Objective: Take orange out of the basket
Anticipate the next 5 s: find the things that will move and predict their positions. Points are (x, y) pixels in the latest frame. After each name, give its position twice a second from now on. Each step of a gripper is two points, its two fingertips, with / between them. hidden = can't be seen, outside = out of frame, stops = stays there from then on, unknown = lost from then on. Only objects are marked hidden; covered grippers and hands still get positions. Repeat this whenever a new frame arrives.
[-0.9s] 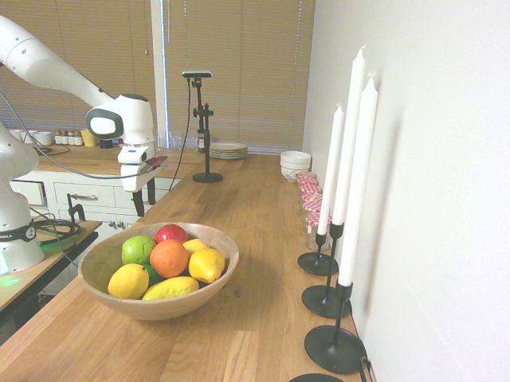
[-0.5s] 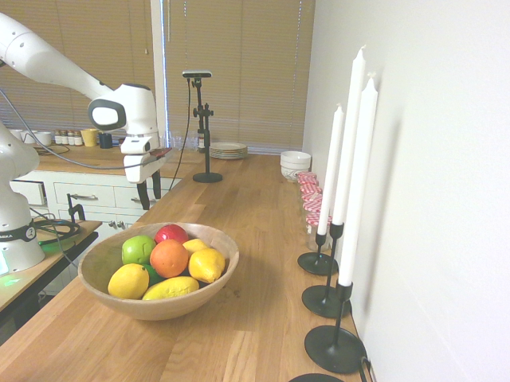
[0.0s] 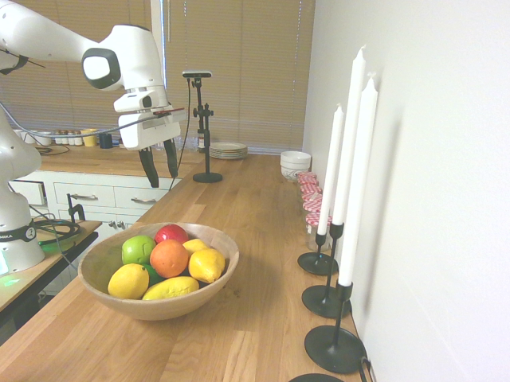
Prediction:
orange: (169, 259) (169, 259) (169, 259) (171, 259) (171, 259) (176, 246) (194, 170) (206, 164) (214, 205) (216, 215) (217, 217)
robot gripper: (155, 187)/(175, 177) (165, 205)/(190, 191) (159, 254)/(189, 233) (158, 265)/(188, 243) (159, 275)/(187, 253) (167, 259)/(189, 242) (189, 177)/(202, 165) (205, 169)/(212, 159) (214, 211)/(219, 199) (216, 222)/(221, 209) (217, 224)/(222, 211)

